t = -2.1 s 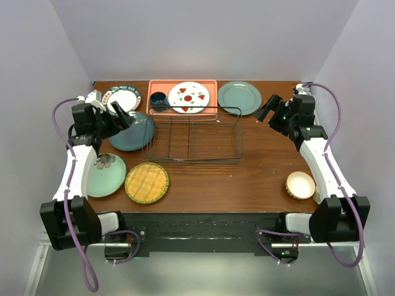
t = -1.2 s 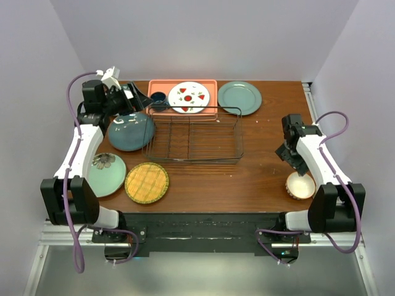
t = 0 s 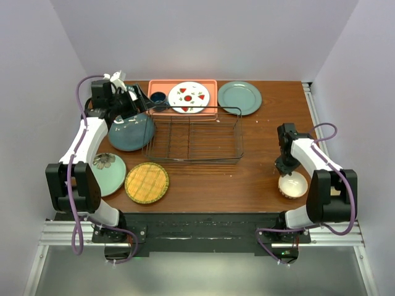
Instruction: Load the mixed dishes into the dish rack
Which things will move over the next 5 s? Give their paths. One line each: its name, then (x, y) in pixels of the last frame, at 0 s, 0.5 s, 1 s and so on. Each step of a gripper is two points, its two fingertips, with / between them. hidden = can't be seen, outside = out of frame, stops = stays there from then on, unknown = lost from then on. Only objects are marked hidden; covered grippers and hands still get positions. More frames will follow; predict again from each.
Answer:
white striped bowl: (293, 185) (282, 159) (260, 123) (218, 113) (203, 127) (210, 132) (214, 139) (212, 139) (212, 139) stops
robot's left gripper: (140, 110)/(155, 105) (137, 111)/(153, 105) (134, 113)/(150, 106) (135, 117)/(151, 110) (134, 119)/(151, 113) (169, 119)/(184, 123) (173, 118)/(187, 123) (180, 117)/(193, 122) (197, 125)/(206, 128) (201, 125)/(207, 128) (205, 130)/(205, 130)
robot's right gripper: (283, 175)/(283, 175) (276, 149)/(276, 149) (257, 108)/(257, 108) (210, 106)/(210, 106) (197, 124)/(197, 124) (205, 120)/(205, 120) (203, 134)/(205, 135) (203, 122)/(219, 126) (242, 121)/(257, 129) (249, 125)/(263, 133) (252, 125)/(266, 133)

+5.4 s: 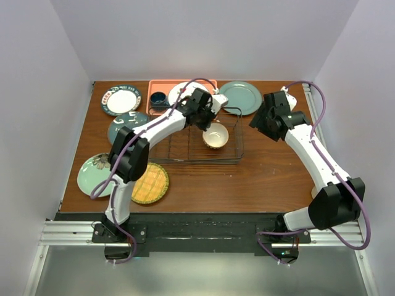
white striped bowl: (215, 136) (212, 125) (209, 123) (210, 126) (214, 130) (215, 133) (215, 136) (217, 138) (217, 144) (216, 150) (217, 158)
robot's left gripper: (209, 125)/(209, 125) (210, 108)/(210, 108) (208, 112)/(208, 112) (212, 118)/(212, 118) (217, 124)/(217, 124) (218, 128)/(218, 128) (218, 129)/(218, 132) (219, 131)/(219, 135) (217, 135)/(218, 142) (214, 131)/(217, 152) (217, 129)/(222, 151)
robot's right gripper: (254, 125)/(268, 134) (256, 125)/(270, 133) (256, 127)/(269, 136) (253, 126)/(265, 135) (252, 126)/(263, 135) (248, 132)/(260, 141) (246, 132)/(257, 140) stops

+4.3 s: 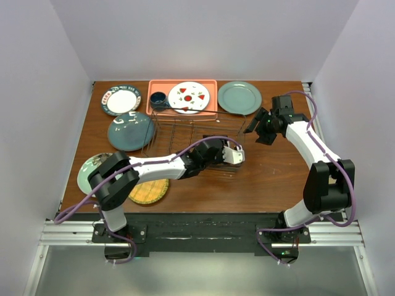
white striped bowl: (216, 147) (216, 156) (217, 159) (217, 158) (217, 158) (219, 157) (222, 151) (223, 143) (224, 140) stops
robot's left gripper: (215, 135)/(217, 149) (216, 131)/(220, 152) (216, 128)/(223, 150) (167, 96)/(189, 106) (145, 109)/(167, 110) (161, 128)/(179, 131) (164, 127)/(182, 130) (165, 127)/(182, 130) (165, 122)/(183, 125) (166, 108)/(184, 112) (171, 111)/(188, 116)
robot's right gripper: (245, 132)/(256, 140) (246, 131)/(257, 140) (245, 130)/(257, 138) (215, 130)/(234, 132) (202, 152)/(210, 151) (207, 166)/(211, 166) (218, 162)/(222, 161) (224, 152)/(228, 152) (217, 142)/(238, 141) (291, 142)/(307, 157) (311, 167)/(322, 184)

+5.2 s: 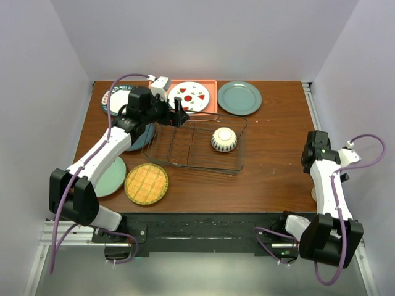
cream mug with dark handle: (327, 192) (326, 192) (321, 188) (308, 172) (284, 137) (245, 108) (233, 99) (227, 93) (225, 95) (222, 106) (218, 125)
robot's left gripper: (171, 112)/(188, 117) (172, 113)/(189, 117) (172, 113)/(189, 118) (172, 113)/(189, 118) (184, 118)/(199, 121) (212, 117)/(222, 120) (224, 112)/(230, 114) (228, 111)/(230, 111) (226, 112)/(227, 112) (215, 118)/(216, 119) (204, 136)/(205, 138)
robot's right gripper: (318, 171)/(328, 188) (322, 171)/(329, 185) (318, 181)/(318, 181) (305, 162)/(305, 162) (284, 123)/(284, 124) (247, 98)/(248, 99) (238, 88)/(238, 89) (231, 87)/(231, 87) (230, 92)/(231, 95) (235, 105)/(244, 117) (251, 110)/(262, 124)

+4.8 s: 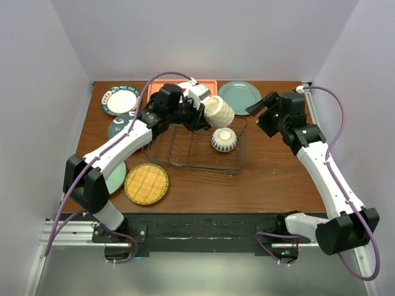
white striped bowl: (224, 140) (224, 140) (224, 140) (225, 139) (225, 139) (225, 139) (225, 139) (225, 139) (227, 139) (231, 137) (233, 137)
cream mug with dark handle: (218, 112) (218, 140) (220, 153) (222, 157) (223, 158) (224, 159) (223, 159) (223, 159) (226, 158) (231, 157) (234, 156)
wire dish rack: (196, 142) (196, 142) (196, 142) (196, 142) (196, 142) (196, 143) (196, 143) (196, 143) (199, 142) (203, 141) (206, 141)
robot's left gripper: (207, 123)/(209, 124) (203, 146)/(204, 148) (207, 158)/(208, 161) (209, 157)/(210, 159) (210, 159)/(211, 163) (209, 144)/(214, 163) (193, 128)/(204, 147) (130, 112)/(152, 111) (111, 131)/(130, 120) (110, 135)/(128, 123) (102, 144)/(117, 131)
robot's right gripper: (247, 109)/(258, 123) (250, 112)/(261, 125) (251, 111)/(262, 125) (252, 114)/(262, 127) (252, 115)/(262, 128) (252, 115)/(261, 128) (250, 118)/(260, 129) (239, 130)/(252, 136) (248, 139)/(250, 140) (255, 135)/(257, 135) (254, 126)/(269, 130)

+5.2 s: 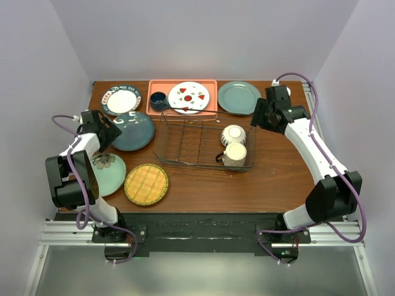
dark teal blossom plate: (131, 131) (132, 131) (132, 130) (130, 132) (130, 126) (133, 97) (164, 90) (178, 94) (183, 101) (195, 99) (205, 87)
robot's left gripper: (107, 145)/(119, 133) (115, 144)/(122, 135) (117, 139)/(117, 139) (112, 143)/(112, 143) (111, 131)/(111, 130) (108, 100)/(109, 100) (139, 88)/(139, 88) (156, 92)/(156, 92) (158, 97)/(159, 96) (137, 77)/(152, 74) (135, 83)/(150, 78)
robot's right gripper: (254, 124)/(269, 128) (256, 121)/(271, 125) (256, 120)/(271, 124) (254, 119)/(269, 124) (233, 107)/(248, 110) (218, 103)/(231, 106) (195, 103)/(206, 105) (193, 96)/(201, 97) (198, 97)/(198, 98) (212, 95)/(213, 95) (217, 79)/(218, 78)

